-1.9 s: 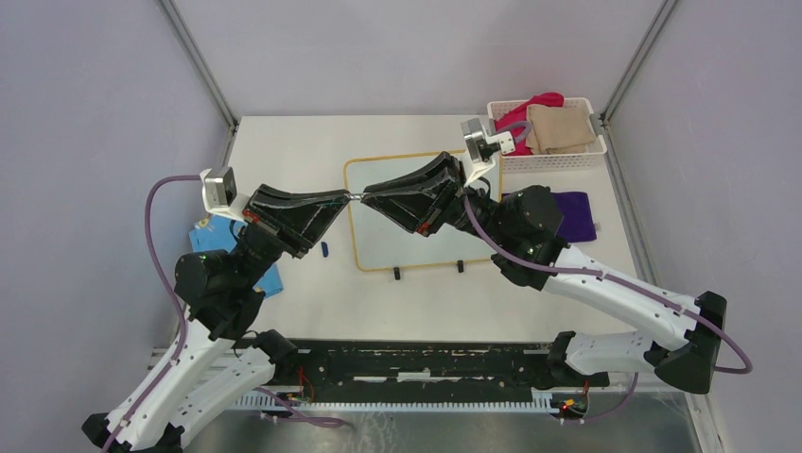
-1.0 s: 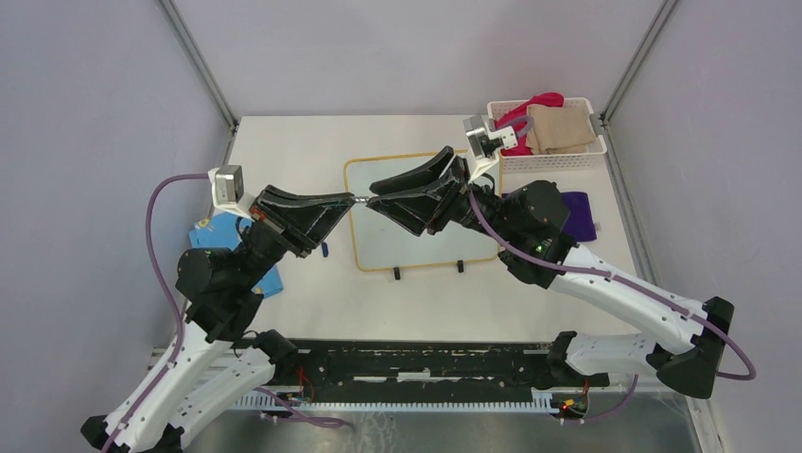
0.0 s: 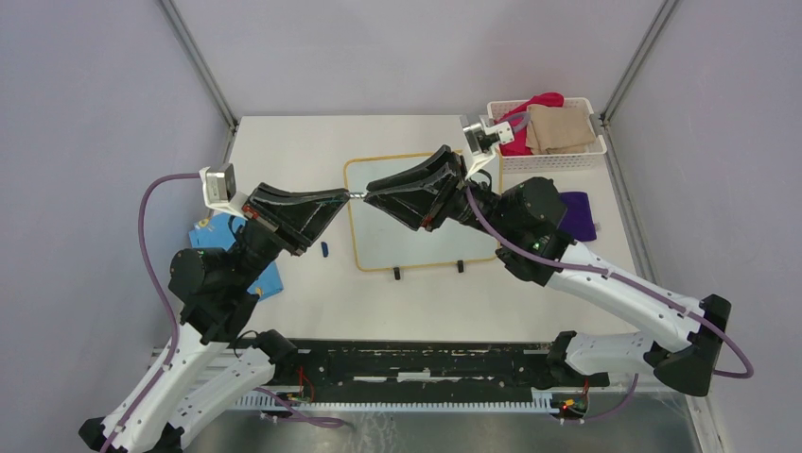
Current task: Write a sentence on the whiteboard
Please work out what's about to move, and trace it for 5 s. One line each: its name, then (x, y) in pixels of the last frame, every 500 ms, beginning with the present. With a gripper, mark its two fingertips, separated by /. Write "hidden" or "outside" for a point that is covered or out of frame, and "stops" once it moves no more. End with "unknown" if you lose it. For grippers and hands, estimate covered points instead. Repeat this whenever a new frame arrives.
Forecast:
white marker pen: (358, 195) (358, 195) (358, 196) (373, 194) (411, 187) (434, 201) (437, 212) (434, 214) (428, 216) (419, 221) (408, 225)
robot's left gripper: (348, 188)/(348, 188) (349, 188)/(349, 188) (348, 188)/(348, 188) (348, 189)/(348, 189) (331, 185)/(345, 203) (323, 193)/(358, 202) (322, 196)/(360, 197) (334, 198)/(360, 199) (344, 204)/(367, 206) (358, 211)/(375, 217) (363, 220)/(374, 224)
robot's right gripper: (367, 195)/(368, 186) (365, 196)/(366, 185) (366, 195)/(366, 185) (366, 191)/(366, 189) (420, 181)/(422, 178) (431, 208)/(434, 206) (435, 207)/(438, 205) (432, 212)/(435, 210) (424, 215)/(427, 213) (413, 220)/(416, 217) (405, 224)/(408, 222)

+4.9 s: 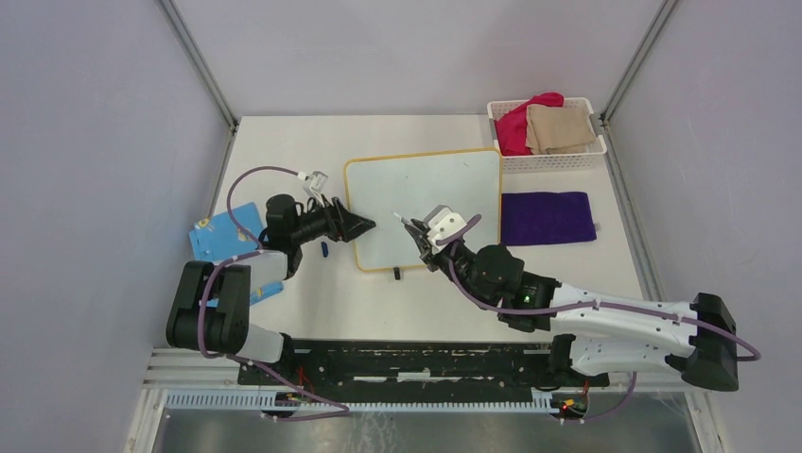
white marker pen: (410, 225) (397, 224) (397, 210) (395, 211) (394, 213) (385, 201) (380, 193) (381, 187) (382, 191) (387, 200) (393, 194)
robot's right gripper: (406, 223)/(409, 221) (396, 220)/(398, 218) (397, 206)/(400, 204) (394, 206)/(397, 204) (393, 207)/(395, 205) (381, 195)/(384, 193) (379, 186)/(382, 184) (381, 182)/(384, 180) (382, 184)/(384, 182) (389, 194)/(391, 192) (392, 189)/(395, 187)

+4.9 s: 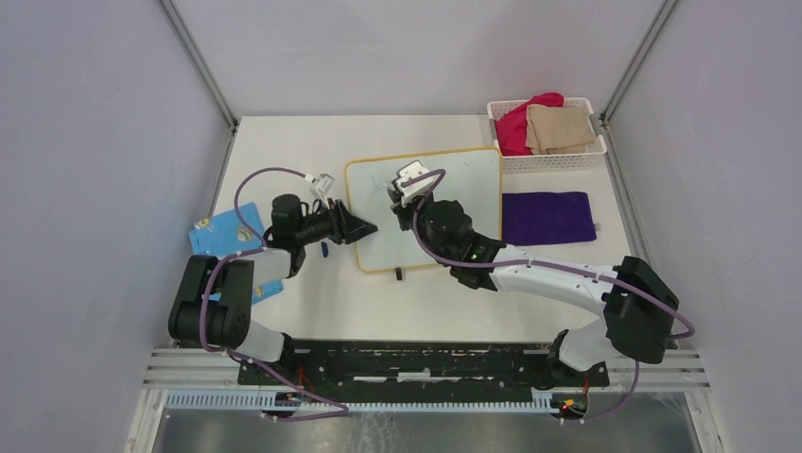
white marker pen: (393, 194) (393, 192) (392, 190) (393, 190) (393, 190) (393, 200) (387, 209) (399, 203) (413, 194) (416, 199) (417, 200)
robot's right gripper: (391, 189)/(394, 187) (392, 185)/(395, 183) (391, 183)/(394, 182) (393, 184)/(396, 182) (392, 182)/(395, 180) (392, 194)/(395, 192) (383, 207)/(385, 205) (400, 194)/(403, 193) (410, 187)/(413, 185) (413, 194)/(416, 192) (415, 195)/(418, 193)

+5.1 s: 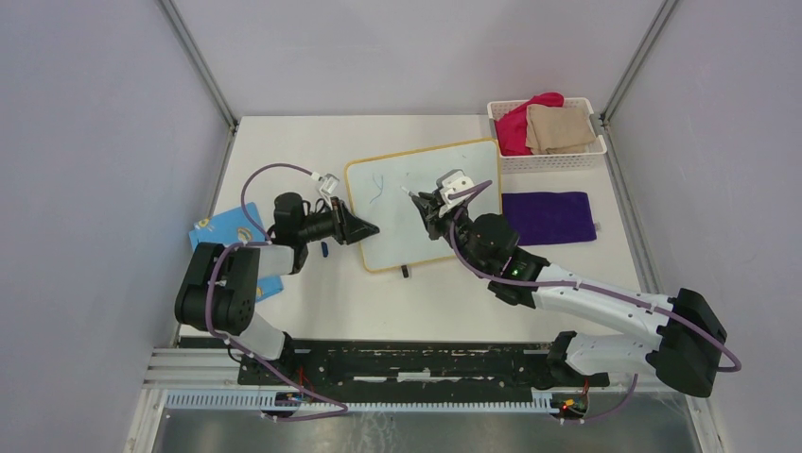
white marker pen: (417, 200) (419, 203) (402, 195) (396, 190) (394, 190) (396, 197) (399, 199) (399, 197) (397, 190) stops
robot's right gripper: (415, 195)/(417, 193) (415, 198)/(418, 196) (400, 190)/(402, 188) (395, 184)/(397, 183) (393, 184)/(396, 183) (396, 191)/(398, 189) (400, 191)/(403, 190) (401, 189)/(404, 187) stops

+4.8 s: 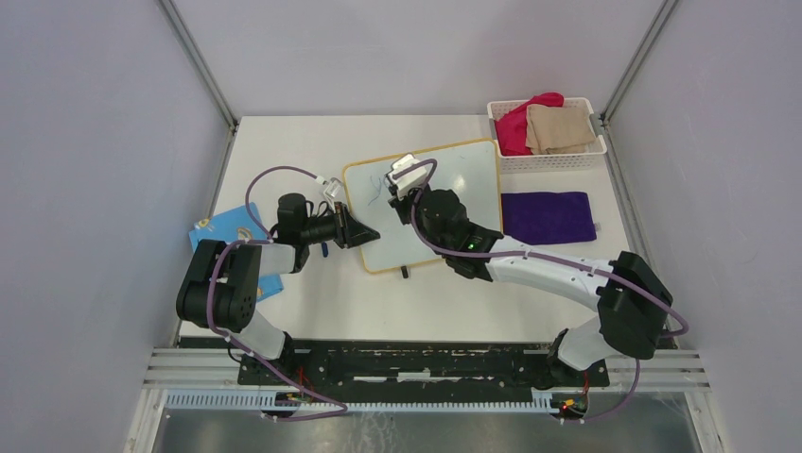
white marker pen: (393, 189) (403, 184) (408, 180) (412, 186) (418, 189) (423, 186) (422, 179) stops
robot's right gripper: (394, 184)/(397, 182) (402, 178)/(405, 176) (408, 176)/(411, 174) (410, 176)/(412, 174) (418, 187)/(420, 185) (424, 183)/(426, 182) (422, 172)/(425, 171) stops

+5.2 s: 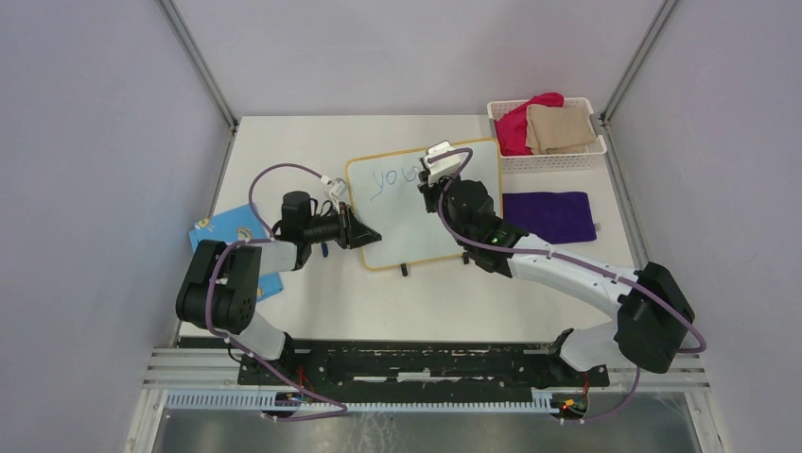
white marker pen: (422, 176) (430, 188) (450, 183) (449, 179) (447, 174) (447, 172) (443, 172) (444, 190) (456, 191) (462, 188) (460, 181)
robot's right gripper: (424, 173)/(426, 172) (428, 181)/(431, 180) (447, 175)/(450, 173) (445, 175)/(448, 174) (447, 167)/(450, 166) (447, 165)/(451, 164) (440, 166)/(443, 165) (443, 186)/(445, 185) (462, 190)/(465, 189) (461, 180)/(464, 180) (459, 176)/(461, 175)

